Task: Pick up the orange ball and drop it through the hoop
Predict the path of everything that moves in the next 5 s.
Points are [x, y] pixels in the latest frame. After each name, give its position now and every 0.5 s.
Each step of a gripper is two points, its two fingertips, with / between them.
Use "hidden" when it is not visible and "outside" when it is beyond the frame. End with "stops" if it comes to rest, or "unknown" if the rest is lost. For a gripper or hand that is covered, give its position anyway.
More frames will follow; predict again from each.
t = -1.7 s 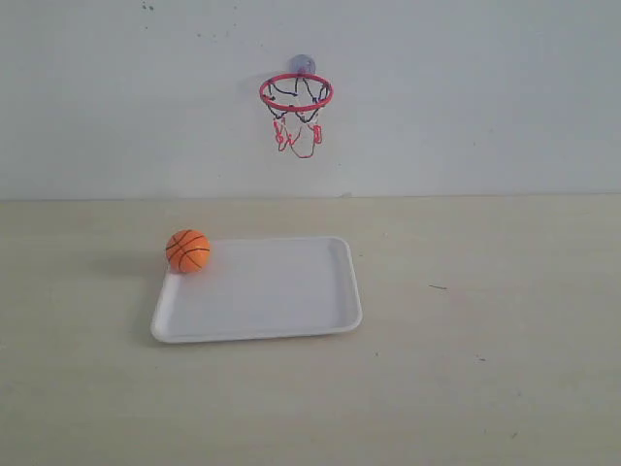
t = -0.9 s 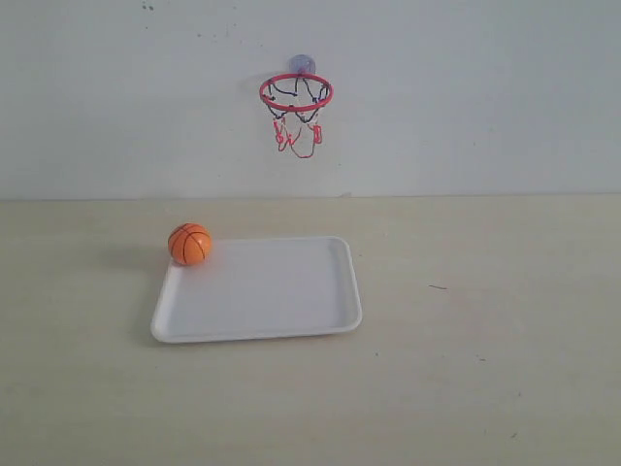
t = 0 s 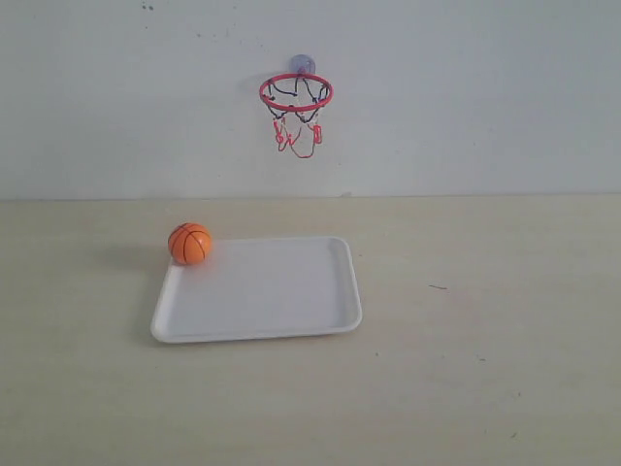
robot's left gripper: outside outside outside outside [86, 131]/[90, 133] [140, 213]/[143, 215] [172, 187]/[175, 187] [162, 198]/[208, 205] [161, 227]/[214, 235] [162, 232]/[215, 239] [165, 236]/[216, 242]

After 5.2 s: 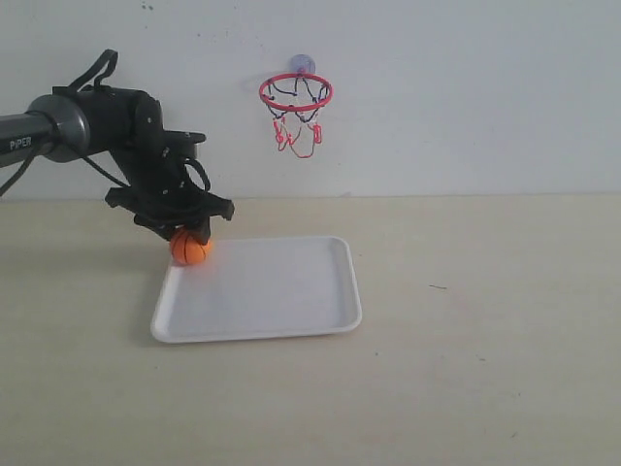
orange toy basketball: [191, 245] [165, 199] [185, 138] [227, 71] [268, 4] [233, 17] [262, 57] [287, 115] [307, 176] [355, 175] [393, 193]
robot's left gripper: [174, 237]/[207, 240] [148, 187]/[184, 193] [167, 129]/[203, 133] [220, 17]/[254, 7] outside [210, 17]/outside [254, 73]/[267, 44] [268, 72]/[281, 44] [263, 79]/[284, 44] [257, 57]/[260, 53] [175, 84]/[177, 83]

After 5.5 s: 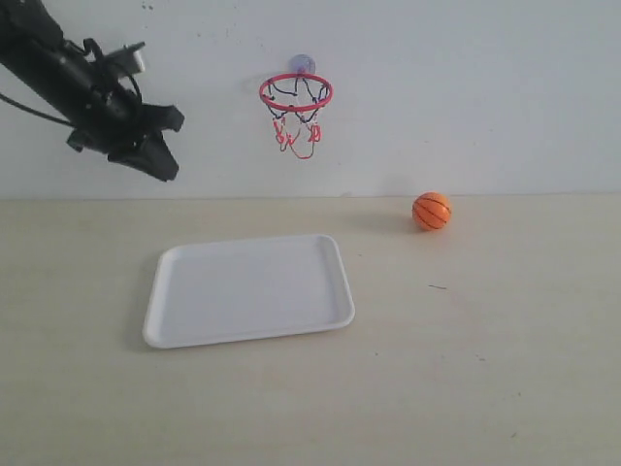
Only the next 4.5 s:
orange toy basketball: [432, 211] [452, 221] [472, 231] [473, 234] [441, 221] [424, 211] [435, 218] [451, 227] [459, 230] [453, 229]
robot's left gripper: [173, 176]/[176, 175] [182, 245]/[184, 244] [96, 195]/[96, 195] outside outside stops

